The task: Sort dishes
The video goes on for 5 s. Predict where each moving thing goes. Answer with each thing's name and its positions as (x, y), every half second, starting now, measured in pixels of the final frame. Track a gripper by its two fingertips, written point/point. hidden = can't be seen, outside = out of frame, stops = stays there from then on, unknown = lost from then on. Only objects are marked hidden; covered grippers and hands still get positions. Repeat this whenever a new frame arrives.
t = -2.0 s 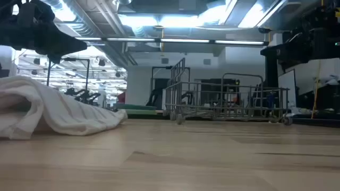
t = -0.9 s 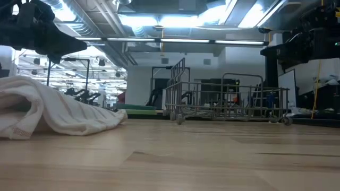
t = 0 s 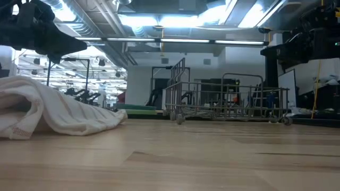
pink plate: hidden hidden hidden hidden hidden hidden hidden hidden hidden (313, 98) (297, 89)
robot's right gripper: (262, 53)/(261, 53) (276, 23)/(270, 24) (300, 27)/(287, 31) outside outside outside outside outside outside (278, 100)/(277, 100) (243, 61)/(242, 61)

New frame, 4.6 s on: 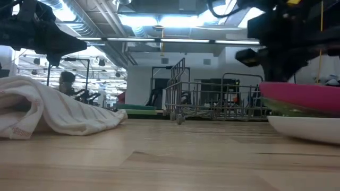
pink plate: (313, 98) (292, 87) (271, 76) (256, 66) (248, 58) (240, 50) (242, 67) (242, 79) (239, 77) (230, 73) (222, 70)
robot's left gripper: (87, 48)/(86, 47) (87, 48)/(86, 47) (87, 48)/(86, 47) (87, 48)/(86, 47) (87, 48)/(86, 47) (87, 48)/(86, 47) (87, 49)/(86, 47) (87, 49)/(86, 48) (86, 49)/(86, 48) (88, 38)/(88, 36) (101, 6)/(101, 4)
robot's right gripper: (269, 95)/(268, 95) (240, 54)/(239, 54) (240, 49)/(239, 49) (227, 27)/(227, 26) (222, 8)/(222, 8) (237, 26)/(237, 26) (242, 51)/(242, 51) (236, 63)/(236, 63) (228, 58)/(228, 58) (222, 56)/(222, 56) (209, 52)/(209, 52)

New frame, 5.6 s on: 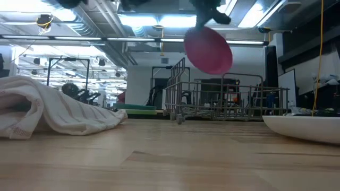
pink plate: (208, 50) (199, 33) (191, 30) (190, 30) (189, 32) (187, 36) (186, 38) (189, 32) (191, 26) stops
robot's left gripper: outside (172, 15)/(181, 10) (170, 19)/(179, 15) (171, 23)/(172, 23) (171, 24)/(171, 24) (169, 28)/(170, 28) (169, 28)/(169, 28) (168, 23)/(169, 23) (172, 19)/(172, 19) stops
robot's right gripper: (197, 28)/(197, 28) (192, 11)/(192, 11) (186, 7)/(186, 7) (185, 6)/(185, 6) (186, 7)/(186, 5) (195, 8)/(194, 1) (221, 20)/(223, 15) (239, 57)/(241, 53) (260, 76)/(261, 72) (276, 88)/(274, 85) (277, 97)/(277, 97)

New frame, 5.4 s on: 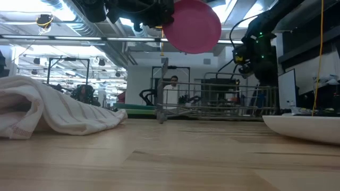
pink plate: (192, 26) (188, 30) (177, 37) (176, 41) (174, 44) (174, 47) (176, 47) (179, 47) (179, 49) (182, 54) (183, 61)
gray wire dish rack: (217, 99) (200, 99) (183, 98) stops
robot's left gripper: (172, 21)/(173, 20) (169, 23)/(169, 23) (161, 26)/(162, 26) (154, 26)/(155, 26) (155, 34)/(156, 33) (156, 34)/(157, 34) (159, 34)/(160, 34) (160, 34)/(161, 34) (161, 33)/(164, 33) (162, 25)/(170, 25) (164, 19)/(171, 21)
robot's right gripper: (268, 97)/(269, 99) (257, 91)/(258, 96) (245, 93)/(243, 96) (245, 94)/(242, 95) (240, 80)/(237, 78) (211, 50)/(210, 46) (196, 33)/(194, 30) (192, 35)/(192, 33) (191, 36)/(191, 35) (191, 38)/(191, 37) (188, 40)/(188, 40)

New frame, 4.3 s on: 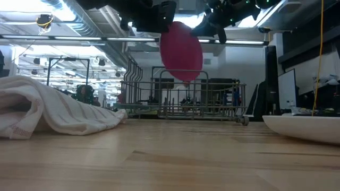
pink plate: (181, 51) (182, 58) (183, 65) (181, 73) (179, 77) (177, 75) (181, 77) (182, 72) (176, 84) stops
robot's left gripper: (162, 30)/(167, 30) (164, 20)/(172, 21) (163, 20)/(170, 21) (159, 20)/(167, 22) (158, 21)/(166, 22) (157, 21)/(165, 23) (157, 21)/(165, 23) (157, 21)/(165, 22) (155, 22)/(163, 23) stops
robot's right gripper: (191, 36)/(191, 35) (191, 40)/(191, 39) (183, 40)/(182, 39) (178, 48)/(178, 47) (176, 49)/(176, 48) (176, 46)/(175, 45) (180, 49)/(180, 48) (182, 41)/(181, 40) (175, 55)/(175, 54) (175, 61)/(175, 60) (175, 65)/(174, 61)

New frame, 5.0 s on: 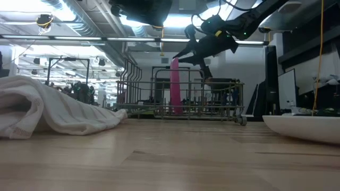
robot's left gripper: (154, 23)/(162, 25) (154, 23)/(162, 25) (154, 22)/(162, 25) (154, 22)/(162, 25) (164, 25)/(171, 25) (192, 16)/(196, 7) (186, 14)/(187, 2) (186, 14)/(187, 2) (184, 17)/(185, 7) (185, 16)/(185, 8) (185, 20)/(186, 13)
robot's right gripper: (175, 65)/(174, 61) (175, 72)/(171, 64) (179, 70)/(175, 62) (183, 67)/(179, 59) (207, 40)/(203, 33) (246, 22)/(244, 15) (237, 4)/outside outside (292, 11)/(283, 16) (321, 73)/(302, 76) (313, 98)/(292, 100)

